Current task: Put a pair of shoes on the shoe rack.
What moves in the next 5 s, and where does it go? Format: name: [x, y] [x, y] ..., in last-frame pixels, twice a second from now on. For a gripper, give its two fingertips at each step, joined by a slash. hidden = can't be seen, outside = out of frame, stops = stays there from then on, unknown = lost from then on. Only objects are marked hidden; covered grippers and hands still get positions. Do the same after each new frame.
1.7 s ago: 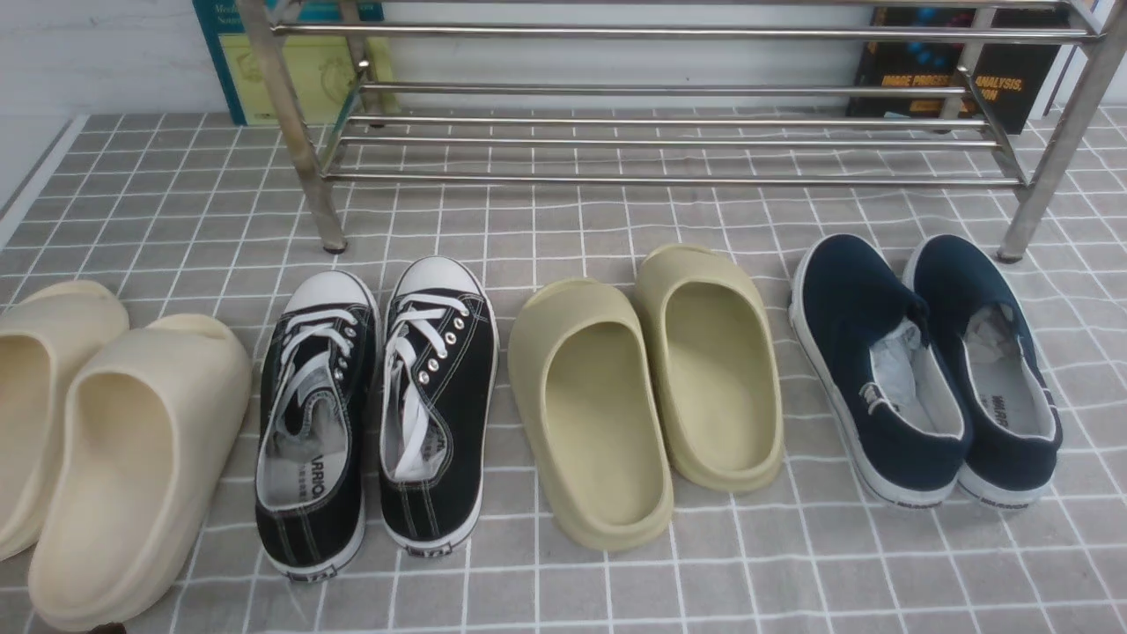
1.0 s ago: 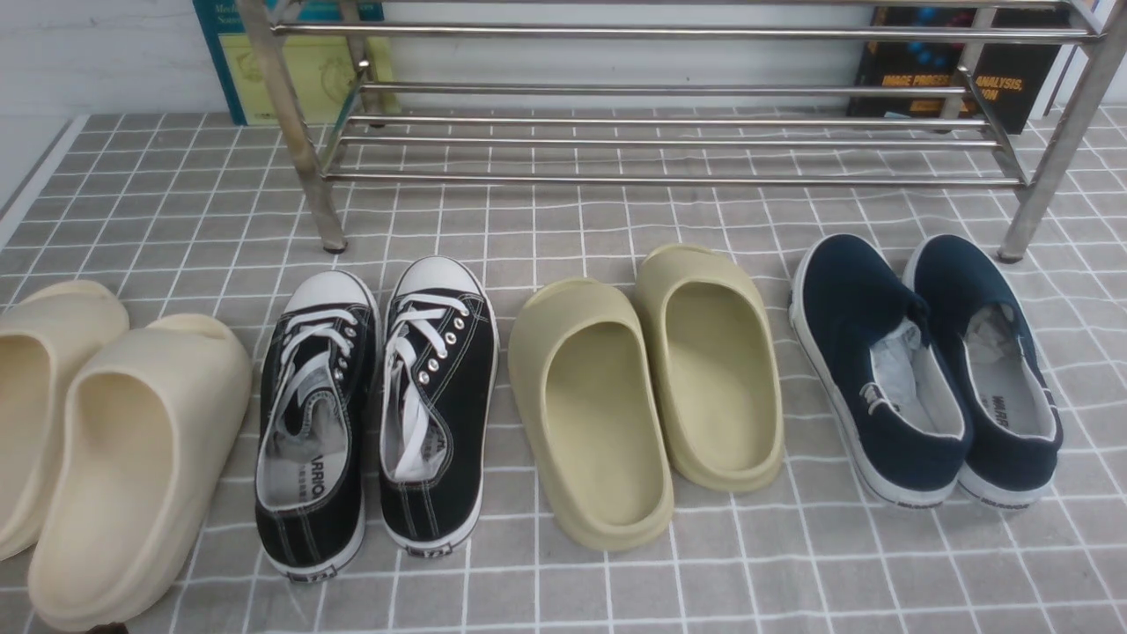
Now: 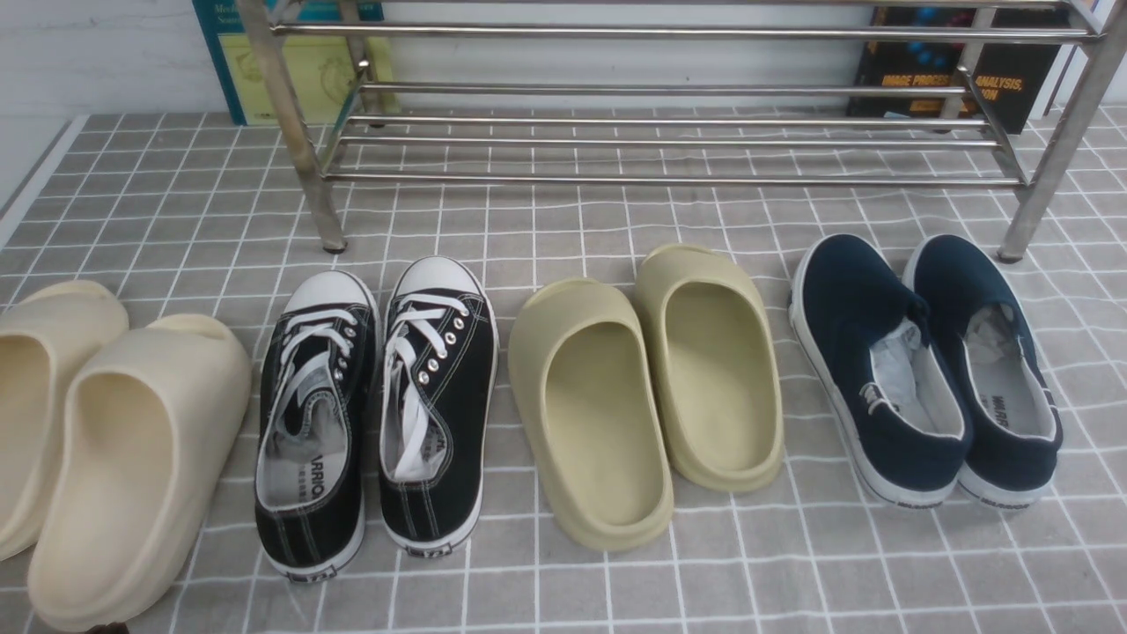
navy slip-on shoe: [879, 368] [879, 368] [879, 368] [879, 368] [879, 368] [879, 368] [879, 368] [891, 266] [836, 156] [832, 139] [829, 139]
robot's right gripper: outside outside outside outside outside [914, 369]/[954, 360] [851, 417]/[857, 415] [864, 296]/[870, 294] [806, 181]/[812, 180] [770, 164]/[810, 151] [867, 23]/[947, 2]

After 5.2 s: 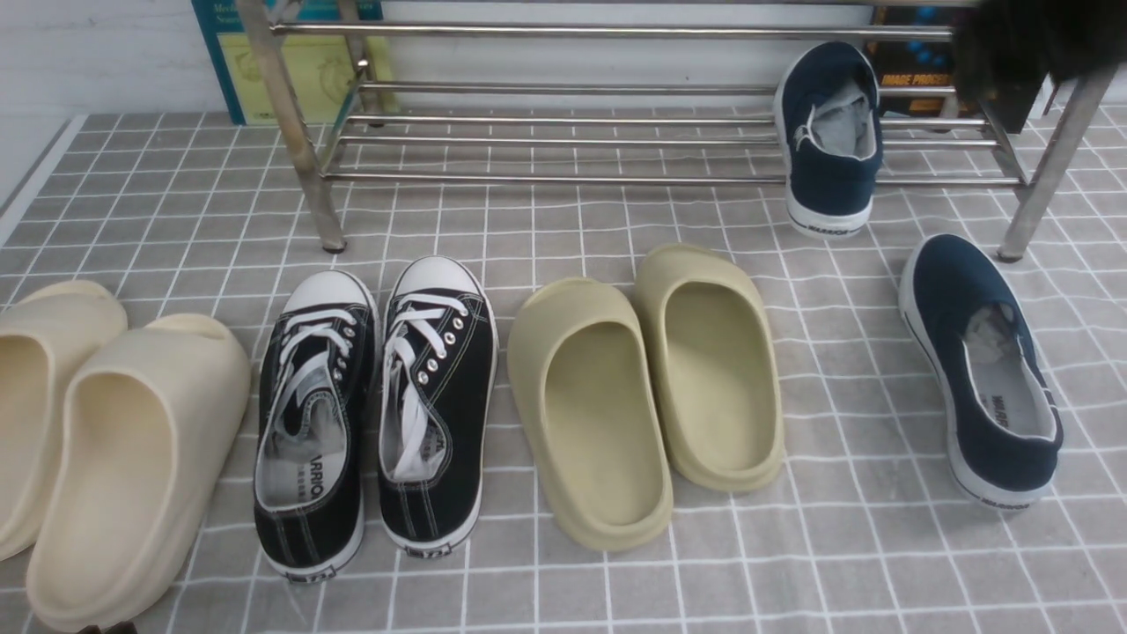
navy slip-on shoe: [984, 368] [984, 368] [1034, 299] [974, 160] [949, 139] stops
robot's right gripper: [955, 103]/[1038, 90] [930, 398]/[976, 390] [1002, 323]/[1007, 322] [948, 178]/[953, 177] [907, 159]/[920, 155] [928, 122]/[992, 108] outside outside outside outside outside

